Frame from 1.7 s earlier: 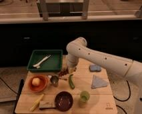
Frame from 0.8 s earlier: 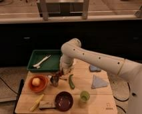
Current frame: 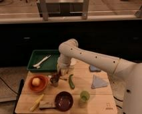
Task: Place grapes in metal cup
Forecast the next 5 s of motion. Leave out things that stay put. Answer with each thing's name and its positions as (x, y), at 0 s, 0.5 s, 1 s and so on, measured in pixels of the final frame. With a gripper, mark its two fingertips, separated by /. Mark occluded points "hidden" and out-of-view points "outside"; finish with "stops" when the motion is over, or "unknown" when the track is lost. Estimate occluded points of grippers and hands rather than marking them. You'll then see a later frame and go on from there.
bunch of red grapes: (57, 76) (57, 76) (56, 76) (56, 77) (55, 77) (55, 78) (54, 79) (54, 79) stops
robot's right gripper: (61, 75)/(60, 74) (60, 75)/(60, 74) (60, 76)/(59, 75) (60, 76)/(59, 75) (59, 76)/(58, 76) (58, 77)/(57, 76) (57, 77)/(57, 76) (57, 78)/(56, 77) (58, 79)/(55, 77) (58, 79)/(55, 78) (60, 81)/(53, 77)

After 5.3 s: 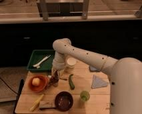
bunch of red grapes: (53, 80) (54, 81) (54, 81) (55, 82) (59, 84) stops
robot's right gripper: (60, 81)/(53, 78) (59, 81)/(54, 78) (60, 82)/(53, 78) (62, 82)/(53, 78) (63, 82)/(49, 76) (63, 81)/(48, 75) stops

